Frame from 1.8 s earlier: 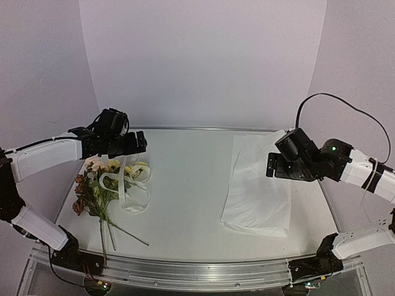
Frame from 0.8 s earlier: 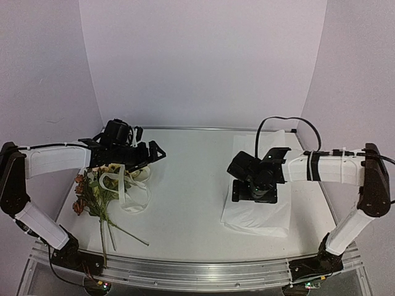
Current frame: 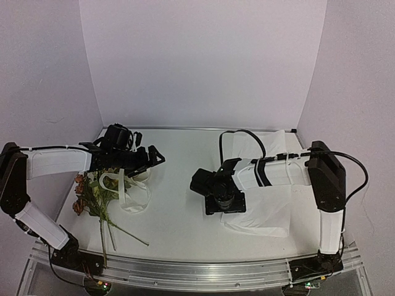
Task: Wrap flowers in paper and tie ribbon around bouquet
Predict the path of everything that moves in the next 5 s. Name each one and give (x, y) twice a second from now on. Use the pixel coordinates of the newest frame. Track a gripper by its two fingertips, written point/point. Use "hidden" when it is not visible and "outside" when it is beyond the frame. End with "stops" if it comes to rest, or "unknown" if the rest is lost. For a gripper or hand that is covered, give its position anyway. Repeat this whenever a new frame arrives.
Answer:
white wrapping paper: (258, 184) (259, 184) (260, 184) (260, 184) (260, 184) (260, 184) (260, 184) (260, 184) (260, 183) (256, 182) (240, 180)
left gripper: (165, 160)/(146, 171) (166, 162)/(147, 173) (167, 165)/(149, 175) (176, 171)/(160, 183) (193, 186)/(179, 199) (203, 191)/(190, 205) (203, 192)/(190, 205) (203, 192)/(191, 205) (204, 191)/(193, 205) (199, 198)/(192, 209) (195, 202)/(189, 214)
right gripper: (207, 215)/(222, 208) (215, 219)/(224, 213) (221, 221)/(226, 217) (233, 221)/(239, 215) (249, 224)/(256, 215) (265, 233)/(265, 221) (265, 232)/(266, 219) (263, 230)/(266, 218) (261, 228)/(262, 218) (256, 224)/(257, 218) (243, 212)/(241, 208)

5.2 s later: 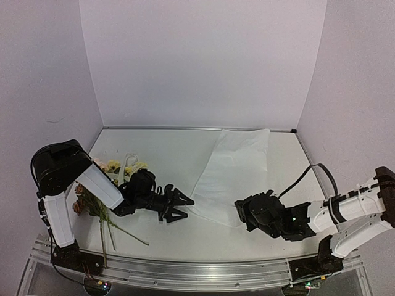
white wrapping paper: (233, 179) (224, 179) (218, 178) (197, 161) (196, 166) (196, 168) (197, 168) (200, 169) (214, 169) (223, 182) (222, 179)
left gripper: (194, 203)/(188, 215) (191, 200)/(181, 209) (182, 196)/(181, 198) (191, 157)/(190, 160) (184, 159)/(183, 162) (181, 160)/(180, 162) (173, 164)/(172, 167) (153, 176)/(151, 178) (147, 187)/(146, 190) (150, 188)/(148, 190) (152, 167)/(150, 168)
right gripper: (238, 208)/(235, 203) (233, 206)/(230, 201) (236, 213)/(233, 203) (210, 208)/(204, 191) (180, 189)/(180, 184) (192, 187)/(191, 182) (203, 187)/(200, 182) (240, 187)/(239, 183) (265, 205)/(265, 201) (254, 231)/(255, 228) (236, 232)/(237, 226)

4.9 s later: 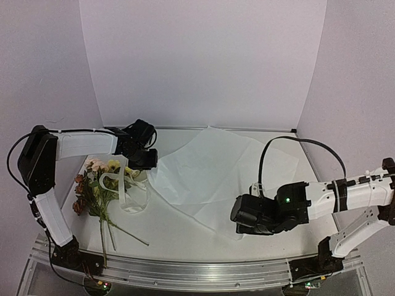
cream printed ribbon: (130, 186) (130, 186) (130, 186) (130, 186) (130, 186) (130, 186) (129, 186) (119, 169) (114, 151) (134, 149) (154, 146)
yellow flower stem: (113, 194) (113, 194) (113, 194) (113, 194) (113, 194) (113, 194) (112, 193) (105, 172) (100, 149) (116, 140) (133, 131)
pink flower stem: (99, 191) (99, 191) (99, 191) (99, 191) (99, 191) (99, 191) (98, 190) (90, 173) (86, 156) (102, 148) (119, 140)
rust-red flower stem: (95, 206) (95, 206) (95, 206) (95, 206) (95, 206) (95, 206) (95, 206) (92, 191) (92, 174) (104, 165) (116, 155)
left gripper: (152, 167)/(151, 169) (152, 164)/(150, 165) (152, 159)/(144, 161) (151, 154)/(134, 157) (124, 170)/(104, 178) (103, 207)/(86, 218) (103, 216)/(95, 223) (101, 200)/(96, 204) (99, 181)/(96, 183) (109, 172)/(106, 175) (118, 164)/(115, 167)
right gripper: (238, 232)/(238, 228) (229, 230)/(228, 214) (232, 211)/(235, 198) (230, 205)/(234, 192) (224, 206)/(224, 194) (220, 208)/(219, 197) (217, 209)/(215, 198) (214, 208)/(211, 199) (205, 202)/(203, 193) (176, 173)/(172, 164) (147, 144)/(142, 135)

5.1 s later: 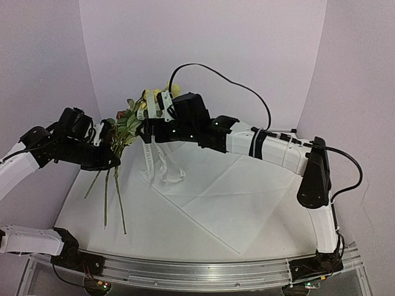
cream printed ribbon: (158, 146) (195, 143) (234, 140) (273, 139) (312, 165) (312, 199) (301, 218) (302, 220) stops
yellow flower stem: (136, 129) (135, 129) (135, 128) (136, 127) (165, 120) (191, 116) (210, 123) (223, 137) (235, 151) (241, 157) (241, 157)
pink flower stem: (122, 138) (121, 137) (120, 135) (121, 134) (149, 130) (176, 127) (195, 131) (208, 140) (221, 148) (227, 152) (227, 152)
rust-red flower stem: (118, 154) (118, 152) (118, 151) (120, 149) (149, 143) (176, 139) (194, 141) (206, 148) (218, 156) (223, 159) (223, 159)
left gripper: (120, 162)/(117, 165) (121, 162)/(118, 165) (122, 161)/(119, 165) (125, 160)/(122, 164) (153, 152)/(150, 156) (180, 147)/(177, 151) (199, 146)/(195, 151) (212, 148)/(206, 153) (225, 150)/(217, 155) (228, 139)/(221, 148) (234, 154)/(225, 159)
right gripper: (141, 138)/(136, 129) (184, 128)/(180, 121) (230, 117)/(228, 112) (275, 109)/(275, 105) (320, 132)/(319, 129) (320, 173)/(320, 170) (305, 199)/(308, 196) (304, 203)/(310, 199) (303, 207)/(312, 202) (297, 219)/(306, 211) (289, 212)/(305, 217)

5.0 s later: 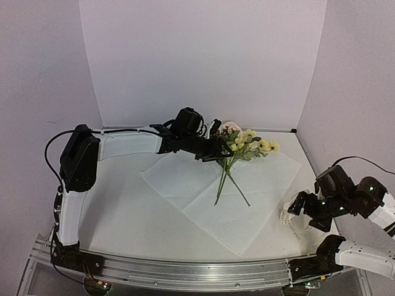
white wrapping paper: (222, 183) (222, 183) (222, 183) (222, 183) (222, 183) (220, 184) (209, 187) (197, 189) (191, 191) stops
yellow flower stem: (241, 157) (241, 157) (241, 157) (241, 157) (241, 157) (238, 158) (228, 160) (217, 161) (212, 162) stops
pink flower stem: (227, 152) (227, 152) (227, 152) (227, 152) (227, 152) (224, 153) (213, 155) (203, 156) (197, 157) stops
rust-red flower stem: (223, 159) (223, 159) (223, 159) (223, 159) (223, 159) (220, 160) (208, 162) (197, 164) (191, 165) stops
left gripper: (234, 154)/(225, 159) (274, 186)/(264, 189) (229, 180)/(219, 185) (156, 156)/(146, 163) (147, 173)/(139, 177) (141, 174)/(138, 177) (138, 166)/(133, 169) (142, 153)/(133, 156) (168, 157)/(158, 160) (193, 171)/(185, 176) (196, 173)/(190, 178)
right gripper: (289, 212)/(305, 217) (301, 188)/(313, 196) (286, 185)/(293, 189) (260, 179)/(277, 186) (266, 198)/(278, 203) (277, 207)/(288, 212) (273, 201)/(284, 207) (263, 194)/(275, 198) (250, 188)/(262, 193) (244, 188)/(255, 194) (243, 189)/(254, 195)

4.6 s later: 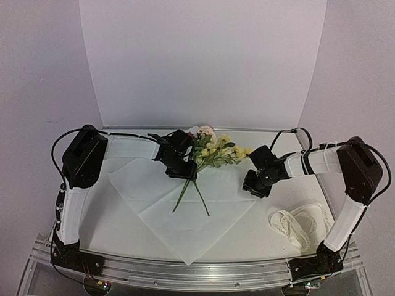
yellow flower stem: (212, 162) (212, 159) (212, 156) (212, 153) (197, 142) (181, 129) (167, 123) (161, 133) (160, 133) (157, 146) (155, 154)
pink flower stem: (197, 157) (197, 155) (198, 153) (198, 151) (183, 143) (167, 134) (153, 130) (147, 139) (147, 141) (144, 153) (142, 161)
rust-red flower stem: (191, 165) (191, 165) (191, 165) (191, 165) (190, 165) (189, 165) (188, 165) (188, 165) (189, 165) (193, 165) (199, 158)
left gripper: (197, 173)/(190, 179) (195, 172)/(190, 178) (194, 172)/(190, 176) (193, 171)/(189, 174) (182, 162)/(179, 165) (170, 153)/(167, 156) (159, 149)/(157, 152) (152, 157)/(149, 160) (152, 158)/(149, 162) (149, 170)/(147, 173) (147, 178)/(145, 182)
right gripper: (243, 189)/(254, 194) (243, 190)/(254, 195) (244, 191)/(254, 196) (244, 192)/(254, 197) (227, 189)/(234, 189) (210, 186)/(213, 179) (195, 185)/(197, 174) (190, 188)/(194, 178) (190, 187)/(195, 181) (193, 187)/(197, 183) (196, 181)/(199, 178)

